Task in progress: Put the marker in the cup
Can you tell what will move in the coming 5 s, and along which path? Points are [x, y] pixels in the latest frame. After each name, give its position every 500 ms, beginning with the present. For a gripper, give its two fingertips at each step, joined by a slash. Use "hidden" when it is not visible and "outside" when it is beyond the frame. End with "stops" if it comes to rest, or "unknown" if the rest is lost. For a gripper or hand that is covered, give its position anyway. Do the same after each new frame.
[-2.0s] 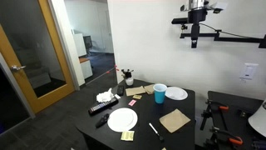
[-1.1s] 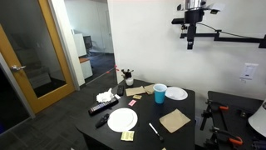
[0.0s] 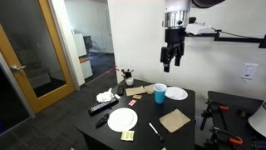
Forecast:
gripper: [176, 66]/[166, 71] [171, 78]/[157, 83] [174, 92]/[159, 98] [174, 92]/[159, 98] [172, 98]/[157, 105] [169, 107]/[155, 113] [166, 109]/[153, 115] [163, 115]/[149, 121] [161, 120]/[148, 125] [161, 123]/[148, 128] [160, 126]/[150, 130]

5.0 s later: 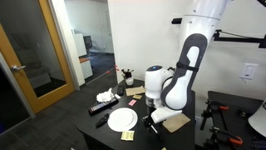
white marker with black cap: [156, 132] [156, 132] [155, 132] [149, 117] [143, 102] [143, 86] [145, 74] [148, 68] hidden hidden hidden
gripper: [160, 126]/[150, 130] [156, 130]/[154, 131] [155, 130]/[154, 131] [148, 122]/[147, 123] [144, 102]/[143, 102] [143, 85]/[142, 85] [147, 73]/[145, 73] [152, 66]/[150, 66] [160, 66]/[158, 67] [163, 69]/[162, 69] [161, 68]/[159, 68]

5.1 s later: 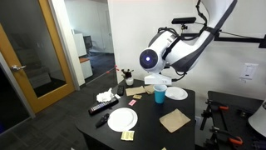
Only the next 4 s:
gripper: [160, 68]/[159, 68] [162, 68]/[160, 68] [164, 73]/[162, 73] [164, 76]/[162, 76] [163, 79]/[161, 79] [162, 82]/[161, 82] [164, 85]/[161, 85] [167, 85]/[157, 85] [166, 79]/[154, 78]

